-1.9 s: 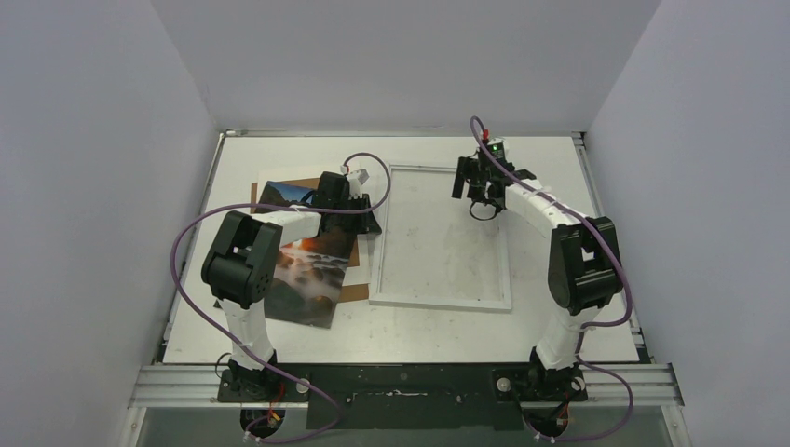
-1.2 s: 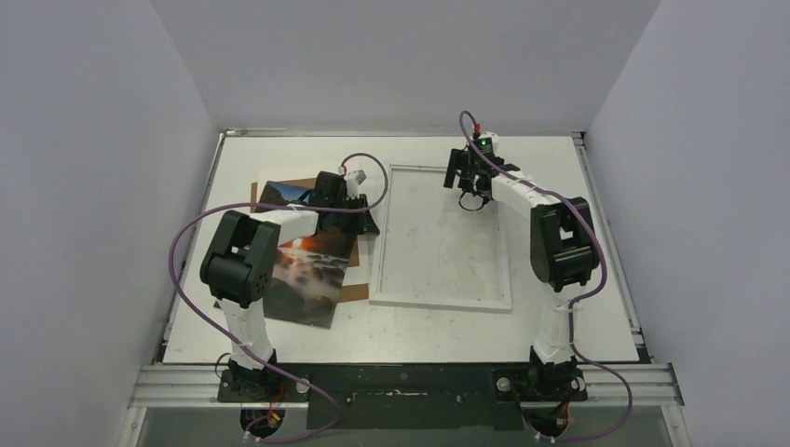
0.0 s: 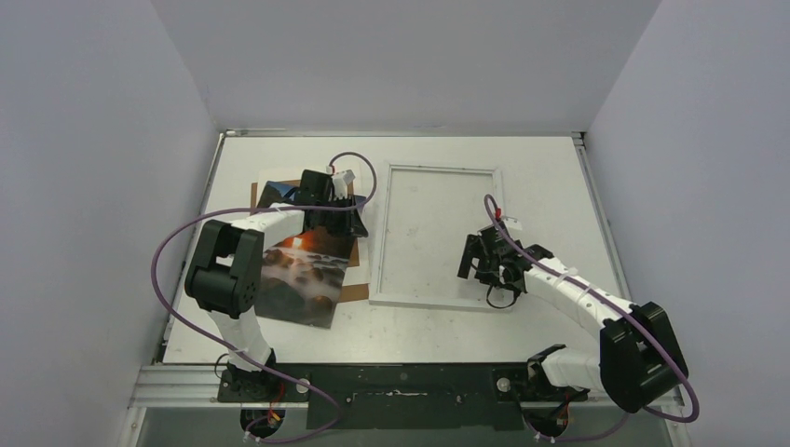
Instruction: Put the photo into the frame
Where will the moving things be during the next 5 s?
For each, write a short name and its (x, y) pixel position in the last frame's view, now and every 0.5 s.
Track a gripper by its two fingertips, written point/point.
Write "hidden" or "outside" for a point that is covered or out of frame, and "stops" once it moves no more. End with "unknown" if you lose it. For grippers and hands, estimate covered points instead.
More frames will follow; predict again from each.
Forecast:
robot's left gripper: (363, 233)/(367, 233) (365, 235)/(369, 235) (365, 235)/(369, 235) (365, 235)/(369, 234) (366, 235)/(370, 235) (366, 235)/(371, 235) (356, 223)/(363, 222) (244, 206)/(258, 202) (234, 240)/(246, 236) (238, 249)/(247, 246) (238, 246)/(248, 244)
robot's right gripper: (463, 273)/(498, 282) (462, 279)/(498, 288) (463, 283)/(499, 292) (459, 283)/(496, 290) (447, 283)/(483, 289) (447, 287)/(482, 292) (424, 260)/(461, 265) (340, 244)/(374, 243) (339, 248)/(373, 247) (337, 246)/(371, 247) (333, 242)/(364, 249)

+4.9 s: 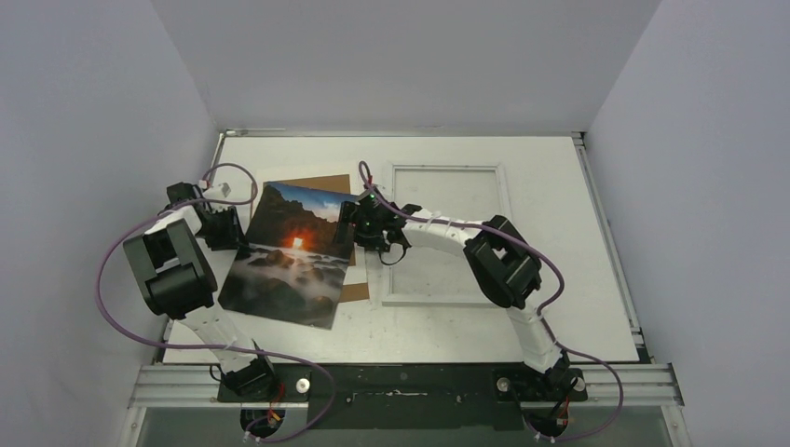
cream mat border: (309, 228) (302, 226) (302, 231) (298, 229) (296, 227) (299, 228) (299, 225) (297, 217) (299, 204) (321, 171) (341, 174)
robot's left gripper: (238, 246)/(247, 244) (239, 245)/(247, 243) (239, 245)/(246, 244) (239, 245)/(246, 244) (243, 247)/(250, 245) (244, 248)/(251, 246) (246, 249)/(253, 247) (236, 230)/(246, 227) (240, 232)/(250, 228) (245, 238)/(254, 234) (254, 234)/(264, 230)
robot's right gripper: (333, 242)/(365, 248) (323, 233)/(350, 244) (316, 243)/(334, 261) (313, 243)/(332, 257) (307, 217)/(319, 230) (308, 229)/(318, 241) (308, 227)/(316, 234) (310, 209)/(316, 215) (307, 188)/(313, 193) (318, 160)/(327, 162) (332, 135)/(343, 136)

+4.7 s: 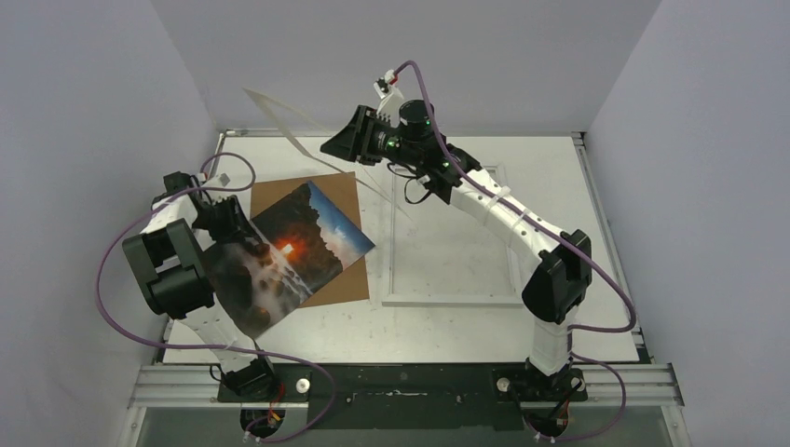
cream mat border: (331, 156) (351, 191) (367, 220) (367, 220) (367, 220) (367, 220) (367, 220) (361, 220) (355, 219) (369, 207) (398, 202)
robot's left gripper: (246, 238)/(256, 234) (264, 230)/(274, 225) (281, 228)/(292, 223) (290, 224)/(300, 220) (299, 233)/(309, 231) (301, 233)/(309, 231) (302, 232)/(310, 230) (303, 232)/(311, 230) (303, 232)/(311, 230) (298, 230)/(313, 225) (290, 219)/(306, 213)
robot's right gripper: (323, 146)/(333, 148) (345, 137)/(356, 138) (351, 187)/(384, 187) (362, 213)/(395, 210) (411, 208)/(439, 214) (411, 216)/(433, 223) (409, 221)/(426, 228) (406, 221)/(414, 226) (396, 220)/(400, 223) (396, 199)/(398, 200) (429, 191)/(431, 191)

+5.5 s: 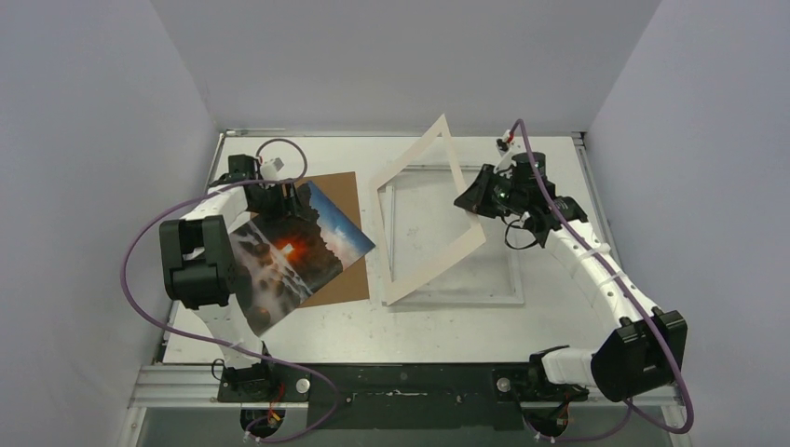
cream mat border: (428, 211) (442, 216) (448, 224) (450, 232) (452, 237) (450, 233) stops
robot's right gripper: (456, 202)/(459, 202) (478, 210)/(481, 210) (493, 222)/(495, 223) (496, 234)/(498, 236) (498, 243)/(501, 244) (497, 238)/(499, 240) (497, 232)/(500, 233) (496, 229)/(498, 231) (491, 234)/(496, 238) (480, 232)/(511, 244) (488, 226)/(521, 235)

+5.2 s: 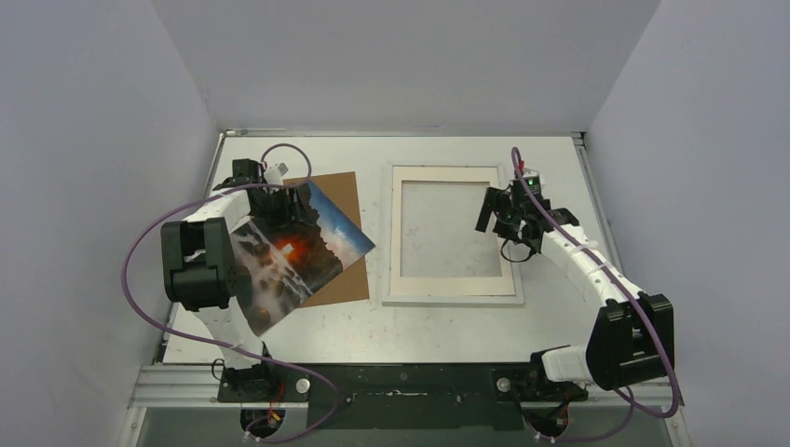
robot's left gripper: (299, 229)/(312, 223) (299, 229)/(313, 224) (299, 229)/(313, 224) (299, 229)/(313, 224) (299, 229)/(313, 224) (299, 229)/(313, 224) (300, 229)/(313, 224) (300, 229)/(313, 224) (307, 232)/(321, 227) (348, 250)/(359, 256) (359, 263)/(368, 273)
robot's right gripper: (479, 226)/(514, 235) (477, 267)/(511, 278) (473, 278)/(505, 289) (470, 281)/(503, 290) (466, 281)/(498, 286) (466, 284)/(496, 289) (466, 284)/(497, 289) (466, 283)/(497, 288) (486, 246)/(520, 260) (494, 221)/(522, 240) (490, 208)/(515, 227)

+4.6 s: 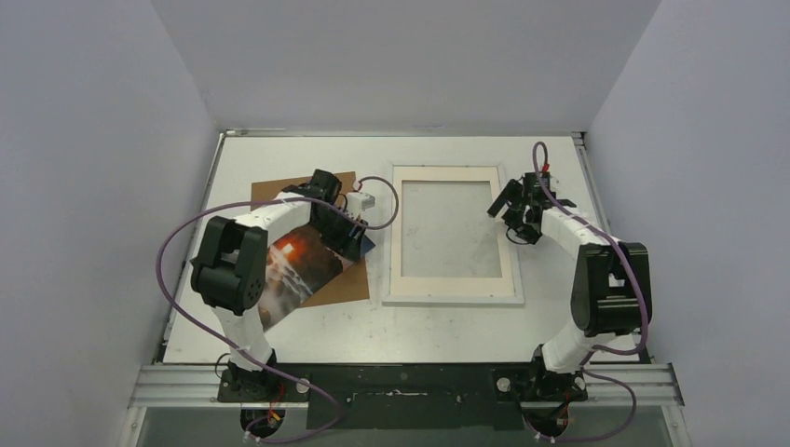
white picture frame: (449, 232) (449, 232) (441, 226) (439, 211) stops
cream mat border: (449, 230) (449, 230) (440, 224) (437, 209) (441, 204) stops
robot's left gripper: (349, 254)/(360, 261) (360, 263)/(369, 274) (369, 265)/(378, 276) (389, 258)/(398, 269) (403, 256)/(413, 266) (369, 230)/(381, 236) (358, 234)/(370, 240) (356, 236)/(368, 241) stops
robot's right gripper: (492, 215)/(519, 234) (489, 206)/(514, 224) (476, 188)/(499, 207) (464, 148)/(487, 166) (505, 185)/(532, 208) (499, 226)/(519, 250) (509, 228)/(522, 248) (509, 233)/(518, 247) stops

